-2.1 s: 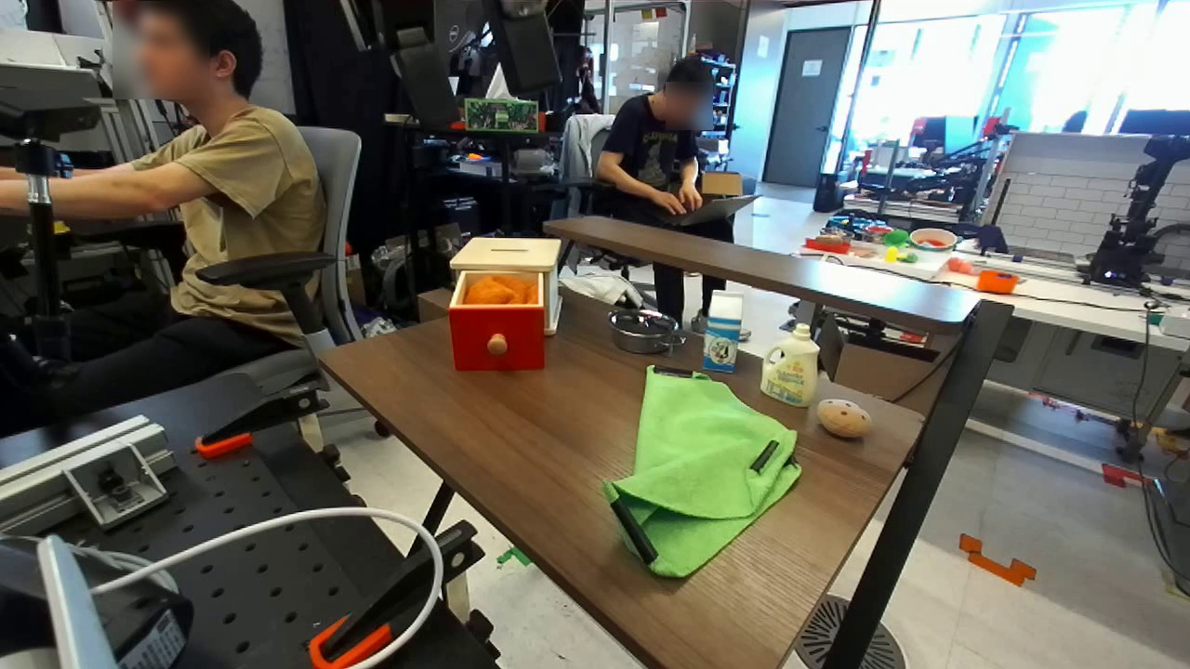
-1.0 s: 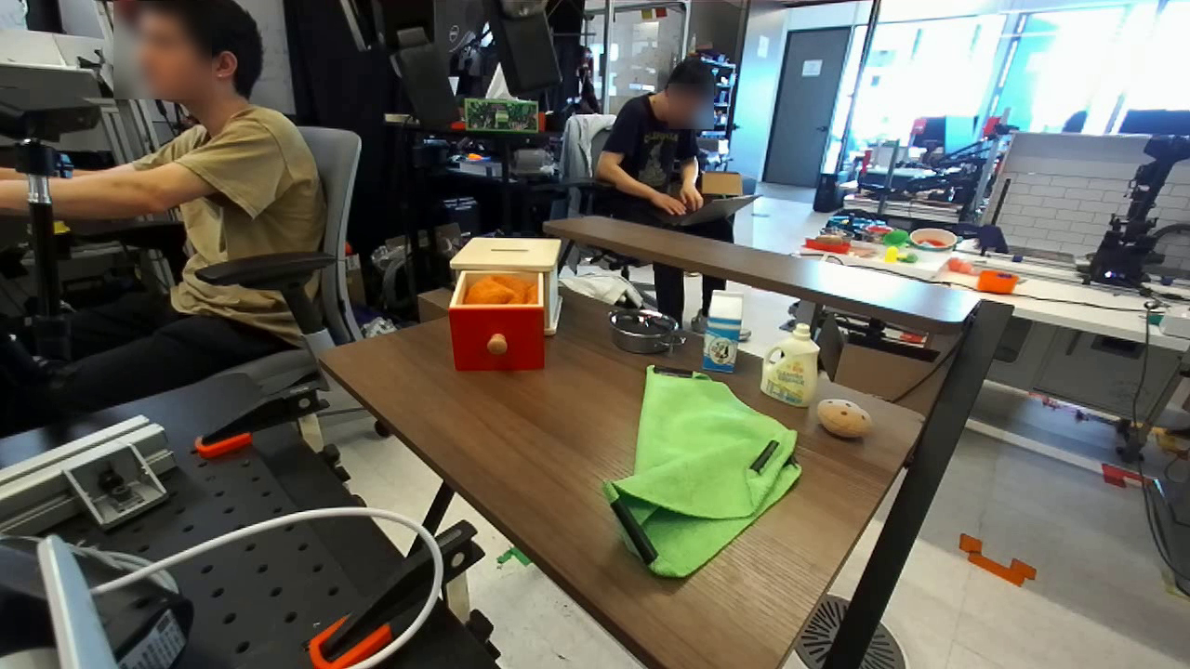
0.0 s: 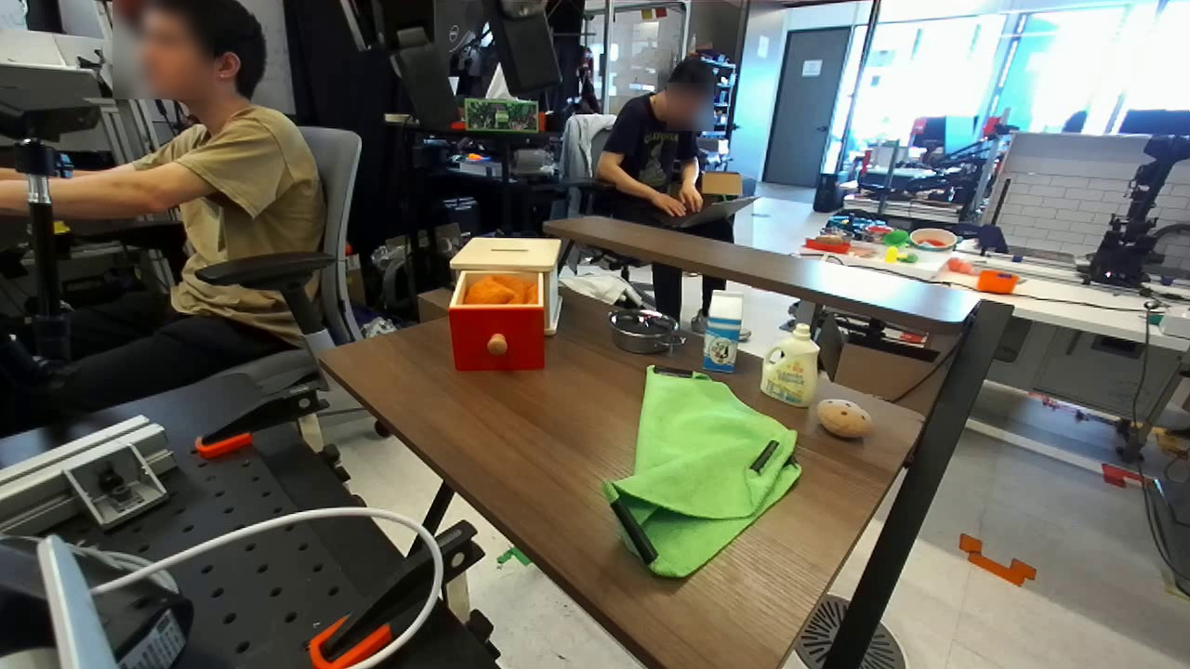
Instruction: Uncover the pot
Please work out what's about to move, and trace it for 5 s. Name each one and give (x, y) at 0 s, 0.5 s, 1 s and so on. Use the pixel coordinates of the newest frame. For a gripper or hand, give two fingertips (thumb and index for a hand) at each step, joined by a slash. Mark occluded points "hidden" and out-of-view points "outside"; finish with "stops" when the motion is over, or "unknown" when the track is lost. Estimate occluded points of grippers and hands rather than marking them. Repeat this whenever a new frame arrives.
silver pot lid: (643, 322) (643, 322) (643, 322) (642, 321) (635, 318) (619, 313) (616, 312) (615, 312) (610, 312) stops
brown wooden table: (632, 437) (632, 437) (632, 437) (630, 436) (620, 430) (598, 419) (595, 418) (595, 418) (588, 417) (582, 423) (582, 427)
human hand: outside outside outside (825, 520)/(803, 585) (786, 515)/(764, 572) (738, 499)/(712, 558) (717, 505)/(697, 564) (696, 528)/(680, 576) (677, 537)/(668, 579) (682, 544)/(672, 590) (682, 556)/(671, 602)

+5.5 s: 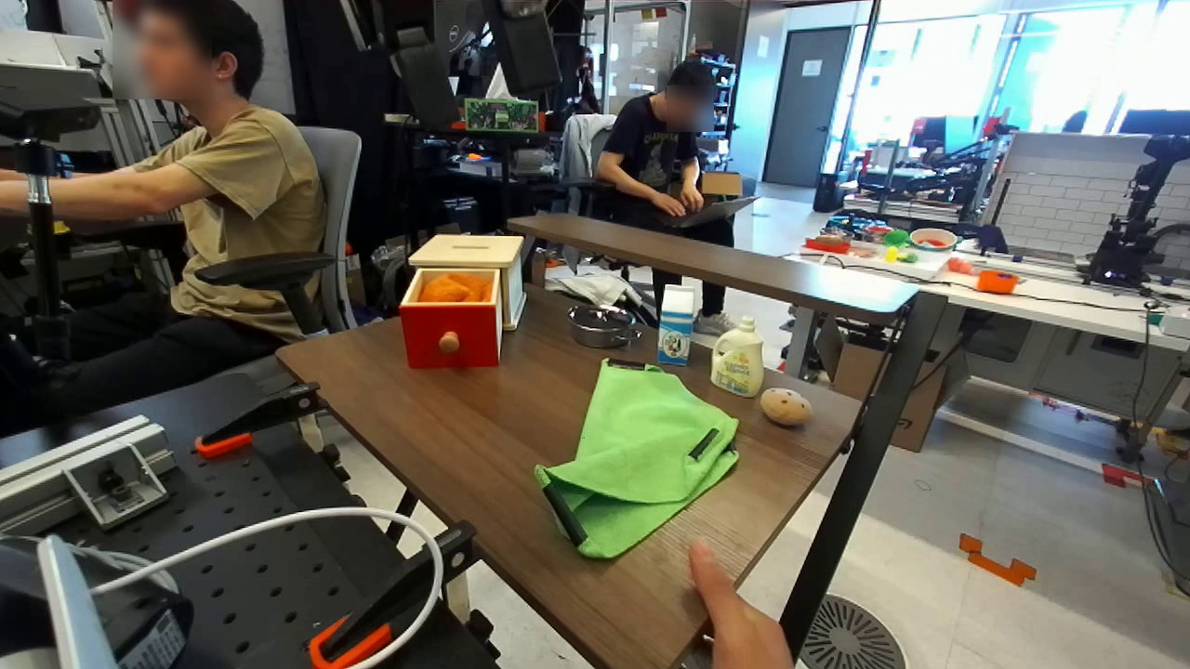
gripper: (534, 89)/(446, 125) (534, 89)/(446, 125) (534, 89)/(446, 125) (534, 89)/(446, 125) (534, 89)/(446, 125) (572, 130)/(516, 133) (609, 291)/(564, 258) (613, 301)/(569, 267) (623, 292)/(584, 256) (632, 259)/(602, 222) (630, 301)/(588, 272)

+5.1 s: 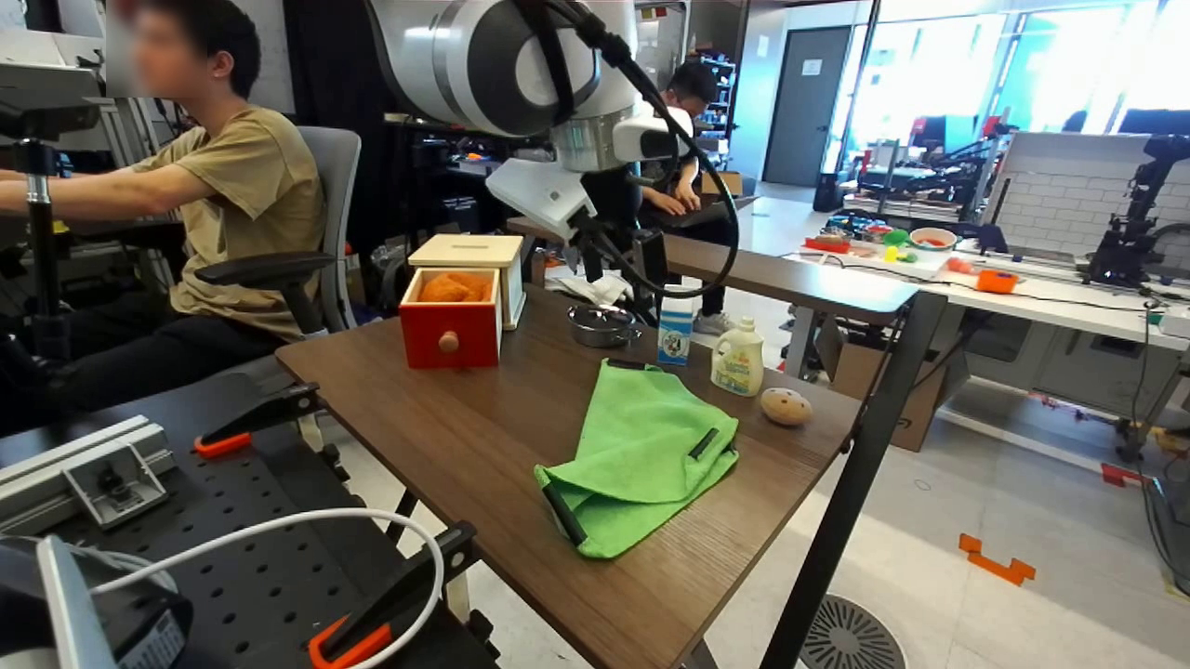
gripper: (642, 309)/(597, 282) (654, 321)/(605, 297) (646, 319)/(598, 298) (633, 318)/(585, 302) (629, 309)/(580, 297) (631, 312)/(586, 301) (624, 315)/(591, 308) stops

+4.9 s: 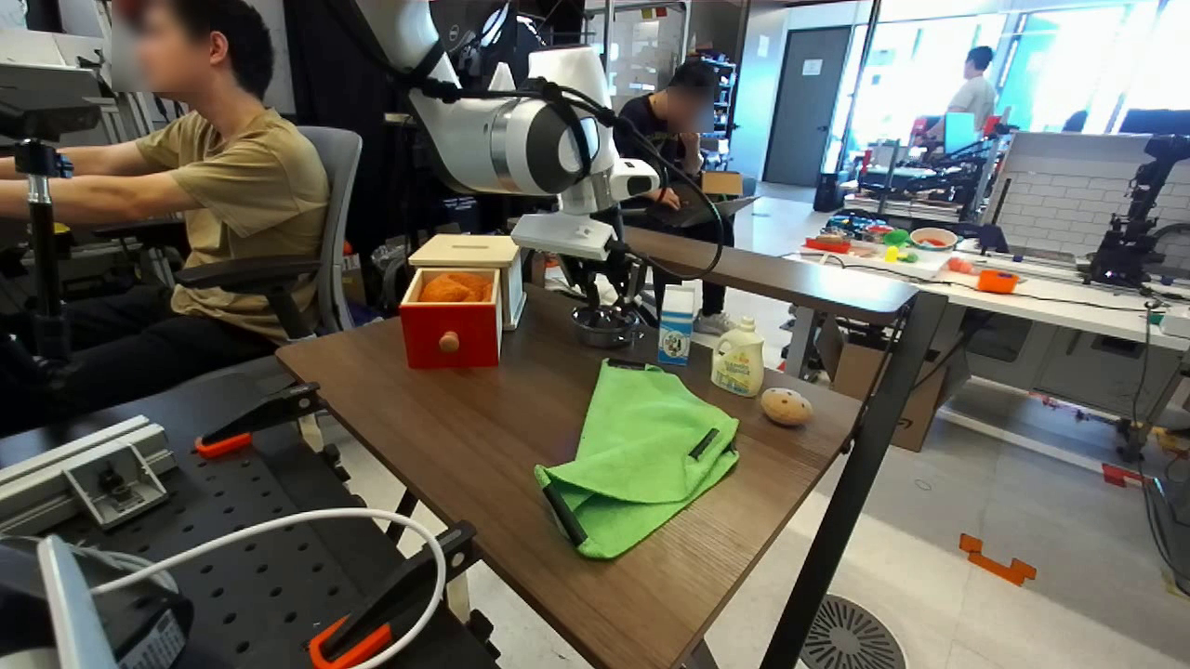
silver pot lid: (602, 316) (602, 316) (603, 316) (605, 316) (606, 317) (603, 312) (595, 310) (573, 317) (557, 347) (544, 389) (539, 404)
gripper: (626, 313)/(597, 307) (625, 313)/(597, 307) (624, 313)/(596, 308) (621, 315)/(595, 310) (615, 316)/(601, 313) (613, 315)/(602, 313) (604, 298)/(593, 296) (588, 305)/(576, 302) (551, 338)/(539, 334) (551, 377)/(538, 373) (559, 397)/(520, 381)

